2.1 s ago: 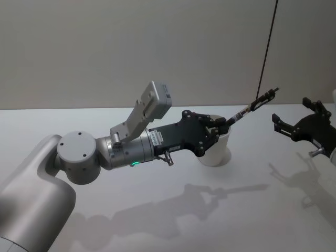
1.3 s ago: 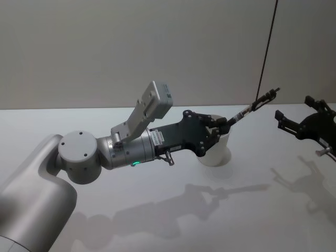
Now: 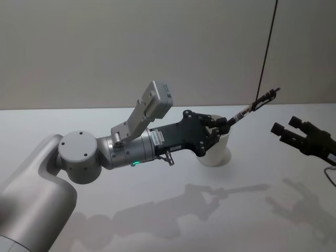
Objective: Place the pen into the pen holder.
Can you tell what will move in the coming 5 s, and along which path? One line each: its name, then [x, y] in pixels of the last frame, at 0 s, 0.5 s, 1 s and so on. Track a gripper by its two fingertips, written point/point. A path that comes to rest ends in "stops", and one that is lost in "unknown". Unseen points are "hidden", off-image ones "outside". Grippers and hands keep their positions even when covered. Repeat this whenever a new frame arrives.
robot's right gripper: [273, 129]/[289, 122] [269, 129]/[281, 123] [266, 124]/[276, 121] [263, 117]/[274, 115] [258, 112]/[269, 111] [258, 107]/[269, 105] [257, 104]/[268, 103] [254, 104]/[264, 102] [260, 101]/[264, 100] [266, 97]/[267, 97] [269, 94]/[271, 94]

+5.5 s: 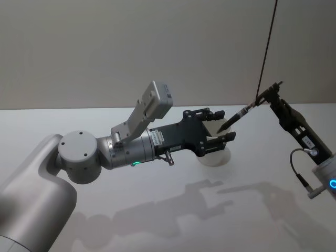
black pen: [250, 107] [250, 104] [257, 97] [260, 89] [257, 85] [250, 86] [241, 90] [234, 93] [228, 103] [223, 119] [218, 129]
robot's right gripper: [268, 93]/[269, 93] [268, 90]/[270, 90] [274, 84]/[276, 83] [276, 75]/[279, 74] [271, 68]/[274, 66] [257, 73]/[260, 71] [246, 78]/[249, 76] [238, 81]/[241, 79] [232, 84]/[235, 82] [226, 90]/[232, 86] [221, 93]/[235, 83]

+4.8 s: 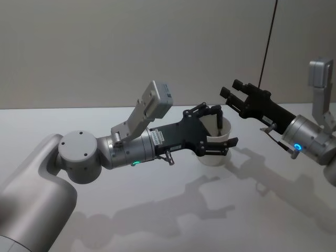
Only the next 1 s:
robot's right gripper: [222, 92]/[233, 85] [219, 95]/[240, 82] [220, 95]/[241, 81]

